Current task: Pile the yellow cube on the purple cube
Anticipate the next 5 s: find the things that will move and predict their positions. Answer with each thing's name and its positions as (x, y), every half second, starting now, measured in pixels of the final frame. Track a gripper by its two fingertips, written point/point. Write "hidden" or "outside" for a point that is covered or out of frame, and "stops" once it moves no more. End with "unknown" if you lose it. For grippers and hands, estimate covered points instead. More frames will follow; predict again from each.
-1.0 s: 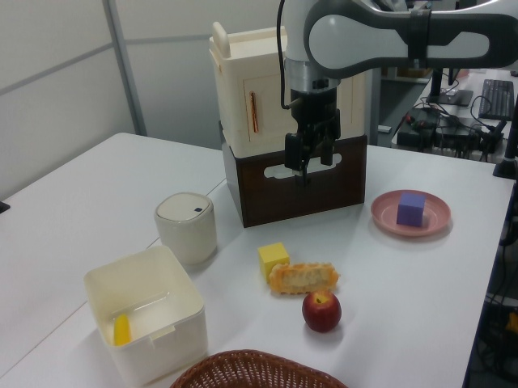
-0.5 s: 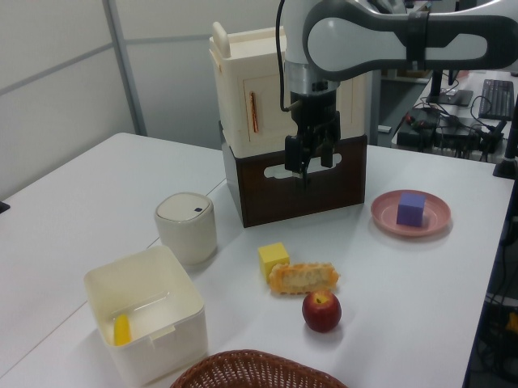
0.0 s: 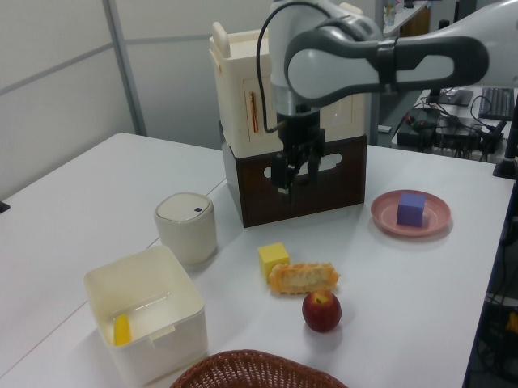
gripper: (312, 182)/(289, 202) (304, 204)/(281, 225) (300, 220)/(274, 240) (298, 240)/(262, 251) (300, 249)/(265, 257) (295, 252)/(262, 259) (296, 246)/(260, 253) (297, 243)/(262, 251) (291, 249)/(257, 257) (289, 253)/(258, 261) (283, 252)/(263, 259)

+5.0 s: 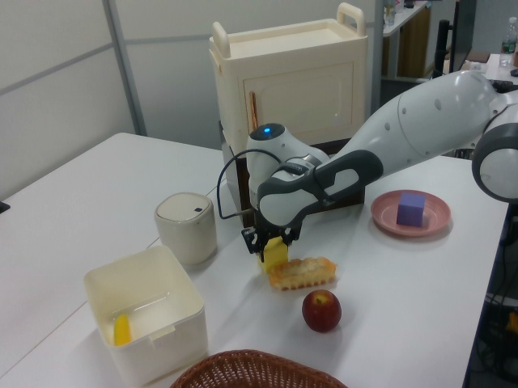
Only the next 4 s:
yellow cube: (274, 255) (292, 229) (339, 187) (394, 174) (412, 180) (415, 187) stops
gripper: (284, 254)/(263, 260) (302, 225)/(286, 237) (349, 182)/(341, 195) (401, 169)/(399, 180) (416, 175)/(416, 187) (419, 173)/(417, 190) (418, 163)/(416, 182) (377, 163)/(364, 181) (326, 181)/(303, 199)

